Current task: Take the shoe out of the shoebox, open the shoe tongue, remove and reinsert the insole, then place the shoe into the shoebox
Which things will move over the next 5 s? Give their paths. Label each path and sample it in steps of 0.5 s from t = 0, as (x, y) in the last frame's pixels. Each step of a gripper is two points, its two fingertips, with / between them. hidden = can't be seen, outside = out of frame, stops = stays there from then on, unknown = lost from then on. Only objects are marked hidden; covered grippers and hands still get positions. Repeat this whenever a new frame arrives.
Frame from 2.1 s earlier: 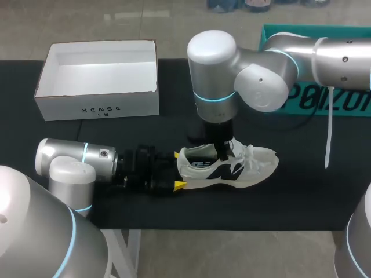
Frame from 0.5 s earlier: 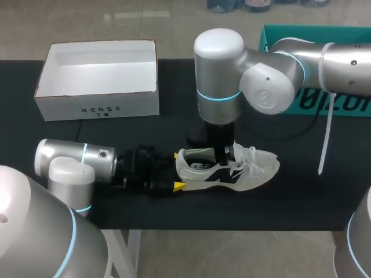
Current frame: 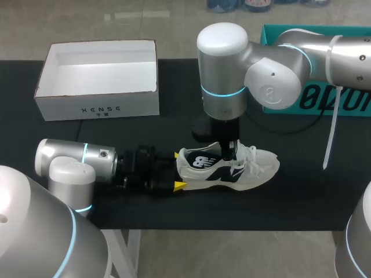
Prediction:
black and blue insole: (225, 164) (223, 162) (218, 154) (213, 147) (208, 140) (192, 129) (191, 106) (194, 80) (193, 78) (193, 75) (203, 81)
robot's right gripper: (228, 162)/(228, 161) (224, 157)/(224, 156) (214, 149)/(214, 149) (214, 144)/(215, 143) (210, 133)/(210, 133) (187, 126)/(187, 125) (182, 84)/(182, 83) (190, 72)/(190, 72) (190, 72)/(190, 72) (190, 67)/(190, 66) (206, 77)/(206, 77)

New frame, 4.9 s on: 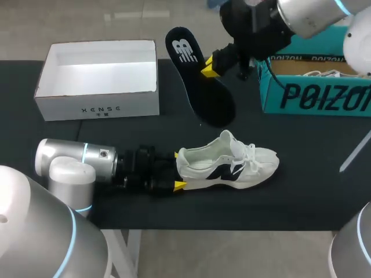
black and blue insole: (202, 79) (209, 90) (214, 94) (217, 95) (221, 97) (222, 97) (222, 98) (222, 98) (222, 98) (223, 97) (230, 92)
robot's left gripper: (185, 164)/(186, 184) (185, 164)/(186, 184) (185, 164)/(186, 184) (185, 164)/(186, 184) (185, 163)/(186, 186) (180, 161)/(180, 186) (166, 157)/(163, 183) (162, 145)/(156, 171) (168, 142)/(161, 168) (172, 140)/(166, 166) (171, 140)/(166, 166)
robot's right gripper: (204, 73)/(204, 73) (215, 89)/(215, 88) (216, 95)/(216, 94) (222, 90)/(222, 89) (227, 93)/(227, 92) (228, 94)/(228, 93) (228, 95)/(228, 94) (228, 94)/(228, 94) (228, 94)/(228, 94) (228, 94)/(228, 94) (236, 88)/(236, 87)

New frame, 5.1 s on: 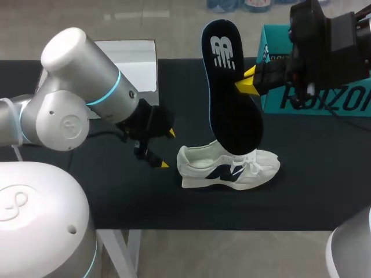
white sneaker: (227, 165) (227, 165) (227, 165) (227, 165) (227, 165) (227, 165) (226, 163) (224, 160) (204, 144) (182, 142) (199, 149)
robot's left gripper: (171, 140)/(166, 166) (172, 139)/(166, 166) (191, 122)/(184, 149) (210, 129)/(203, 154) (212, 139)/(208, 162) (209, 143)/(207, 158) (209, 152)/(209, 153) (209, 143)/(208, 144) (198, 121)/(197, 122) (185, 120)/(184, 120) (203, 129)/(202, 129)

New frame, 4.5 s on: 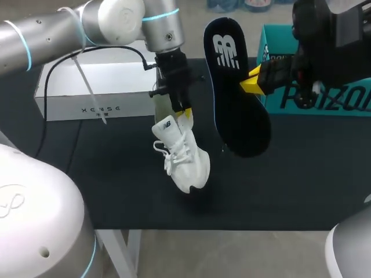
white sneaker: (182, 142) (199, 149) (215, 155) (220, 157) (224, 159) stops
robot's left gripper: (185, 120)/(184, 120) (203, 129)/(202, 129) (225, 134)/(224, 134) (232, 141)/(231, 141) (247, 130)/(228, 132) (232, 85)/(205, 96) (192, 73)/(170, 92) (180, 70)/(170, 98) (192, 65)/(188, 93) (214, 71)/(209, 98) (220, 72)/(216, 99)

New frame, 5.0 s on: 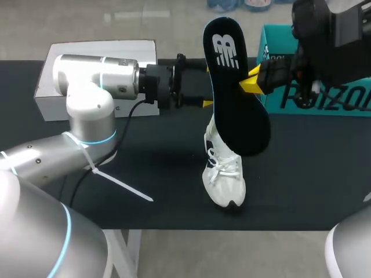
black and blue insole: (237, 90) (253, 89) (269, 87) (280, 88) (275, 95) (266, 95) (257, 95) (248, 94) (240, 92) (237, 90) (235, 90)
robot's left gripper: (220, 72)/(216, 99) (220, 71)/(216, 98) (220, 71)/(216, 99) (220, 71)/(216, 98) (224, 73)/(220, 99) (226, 73)/(222, 99) (222, 76)/(218, 100) (227, 78)/(222, 102) (233, 82)/(227, 105) (234, 90)/(230, 102) (232, 95)/(232, 96)
robot's right gripper: (243, 87)/(243, 86) (243, 87)/(243, 86) (251, 79)/(251, 78) (289, 85)/(289, 85) (280, 89)/(280, 89) (284, 80)/(284, 80) (275, 80)/(275, 80) (252, 81)/(253, 81) (243, 80)/(243, 80) (239, 78)/(239, 78) (238, 78)/(238, 78)

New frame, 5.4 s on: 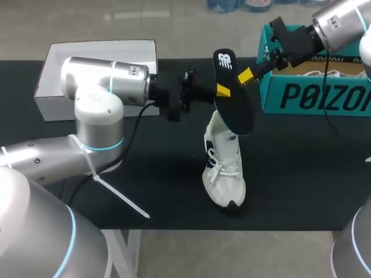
black and blue insole: (232, 94) (229, 98) (229, 101) (229, 101) (228, 99) (230, 91) (227, 84) (223, 78) (220, 79) (218, 77) (219, 80)
robot's left gripper: (229, 95)/(229, 96) (225, 99)/(225, 100) (226, 101)/(226, 102) (225, 100)/(225, 101) (225, 100)/(225, 101) (227, 88)/(227, 90) (223, 83)/(223, 84) (221, 78)/(221, 79) (219, 79)/(219, 80) (214, 72)/(214, 72) (215, 76)/(216, 76)
robot's right gripper: (240, 81)/(243, 82) (264, 80)/(270, 71) (272, 73)/(282, 52) (267, 77)/(280, 52) stops

